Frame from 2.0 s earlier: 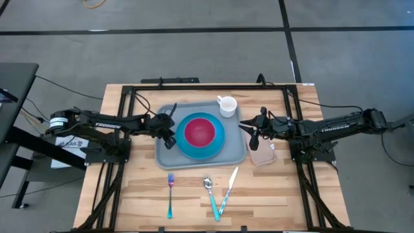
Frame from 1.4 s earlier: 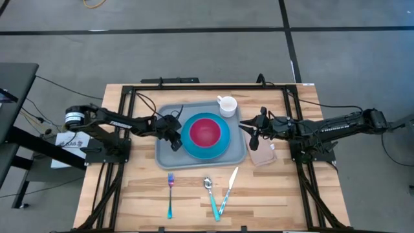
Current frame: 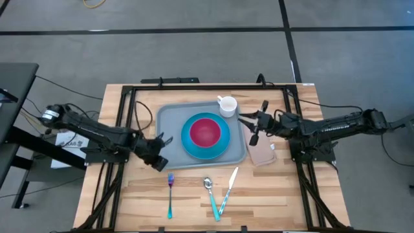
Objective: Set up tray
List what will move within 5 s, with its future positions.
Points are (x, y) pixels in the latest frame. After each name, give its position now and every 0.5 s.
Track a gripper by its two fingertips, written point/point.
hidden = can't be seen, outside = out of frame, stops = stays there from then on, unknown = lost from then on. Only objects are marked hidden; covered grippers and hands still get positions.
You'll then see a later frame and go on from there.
robot's left gripper: (162, 167)/(164, 168) (166, 191)/(168, 192) (167, 192)/(169, 193) (169, 188)/(171, 188) (169, 187)/(171, 188) (170, 186)/(172, 186) (171, 189)/(173, 189) (171, 193)/(173, 193) (170, 197)/(172, 198) (169, 190)/(171, 191) (168, 189)/(171, 190)
robot's right gripper: (238, 118)/(239, 114) (241, 98)/(243, 94) (240, 83)/(242, 81) (231, 81)/(233, 79) (229, 88)/(231, 85) (228, 90)/(230, 87) stops

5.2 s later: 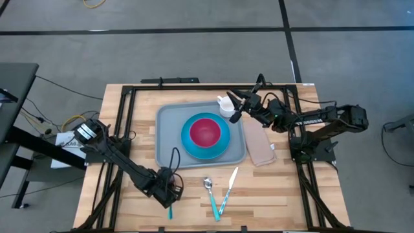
iridescent fork: (171, 196) (169, 196) (166, 180) (162, 160) (159, 140) (165, 134) (168, 135) stops
robot's left gripper: (169, 191)/(171, 192) (167, 191)/(169, 192) (168, 187)/(168, 187) (160, 157)/(161, 157) (160, 137)/(160, 137) (166, 128)/(166, 128) (169, 132)/(169, 132) (169, 131)/(171, 131) (171, 128)/(172, 128) (168, 131)/(168, 131) (169, 131)/(169, 131)

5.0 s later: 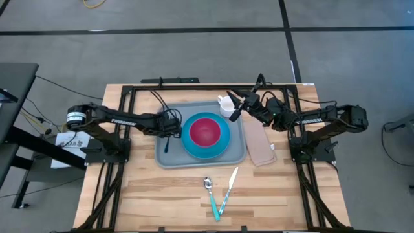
iridescent fork: (169, 134) (173, 133) (176, 135) (178, 136) (180, 137) (181, 138) stops
robot's left gripper: (169, 131)/(169, 131) (172, 132)/(172, 132) (176, 133)/(176, 133) (179, 134)/(179, 134) (180, 140)/(180, 140) (182, 145)/(182, 145) (181, 145)/(181, 145) (174, 150)/(174, 150) (178, 154)/(178, 154) (184, 154)/(184, 154) (185, 142)/(185, 142)

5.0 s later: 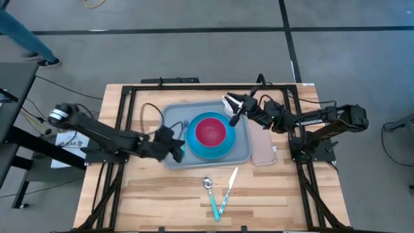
robot's left gripper: (185, 142)/(185, 142) (183, 143)/(184, 145) (186, 146)/(187, 151) (182, 164)/(183, 168) (196, 183)/(197, 186) (197, 181)/(200, 183) (197, 178)/(200, 180) (209, 184)/(212, 185) (213, 189)/(214, 189) (203, 188)/(207, 189) (201, 183)/(205, 185)
robot's right gripper: (224, 97)/(226, 94) (221, 136)/(222, 132) (230, 181)/(229, 177) (217, 185)/(217, 181) (221, 184)/(221, 180) (220, 181)/(220, 178) (222, 180)/(222, 176) (229, 181)/(228, 177) (235, 185)/(234, 182) (238, 188)/(237, 184) (238, 188)/(237, 184)

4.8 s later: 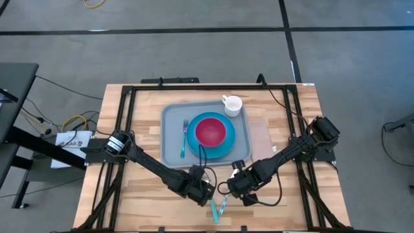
teal-handled spoon: (212, 201) (212, 201) (212, 201) (212, 201) (212, 201) (202, 199) (185, 180) (177, 159) (174, 142) (176, 137) (179, 138)
robot's left gripper: (201, 184)/(205, 186) (202, 182)/(205, 184) (203, 181)/(207, 183) (205, 182)/(208, 183) (205, 182)/(208, 183) (207, 184)/(207, 184) (175, 156)/(175, 156) (167, 134)/(167, 134) (172, 124)/(172, 124) (175, 121)/(175, 121) (178, 122)/(178, 122)
robot's right gripper: (238, 188)/(237, 184) (238, 188)/(237, 184) (238, 188)/(237, 184) (238, 188)/(237, 184) (238, 188)/(237, 184) (238, 187)/(237, 184) (239, 187)/(238, 183) (239, 187)/(238, 184) (237, 184)/(236, 181) (235, 179)/(234, 176) (235, 179)/(234, 176)

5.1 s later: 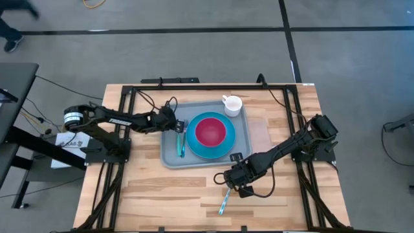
blue-handled knife: (228, 191) (228, 191) (228, 191) (228, 191) (228, 191) (228, 191) (229, 191) (230, 192) (229, 189) (227, 184) (226, 181)
robot's left gripper: (177, 121)/(178, 121) (178, 122)/(180, 123) (171, 118)/(174, 119) (183, 138)/(185, 140) (200, 173)/(202, 175) (214, 188)/(216, 190) (213, 189)/(215, 190) (212, 190)/(213, 191) (215, 198)/(216, 199) (215, 191)/(216, 193) (213, 181)/(215, 189)
robot's right gripper: (235, 179)/(234, 176) (236, 179)/(235, 176) (239, 180)/(238, 177) (245, 179)/(243, 176) (241, 186)/(239, 183) (237, 194)/(232, 188) (231, 194)/(225, 187) (232, 193)/(229, 190) (228, 193)/(227, 192) (225, 190)/(225, 190) (220, 184)/(220, 184)

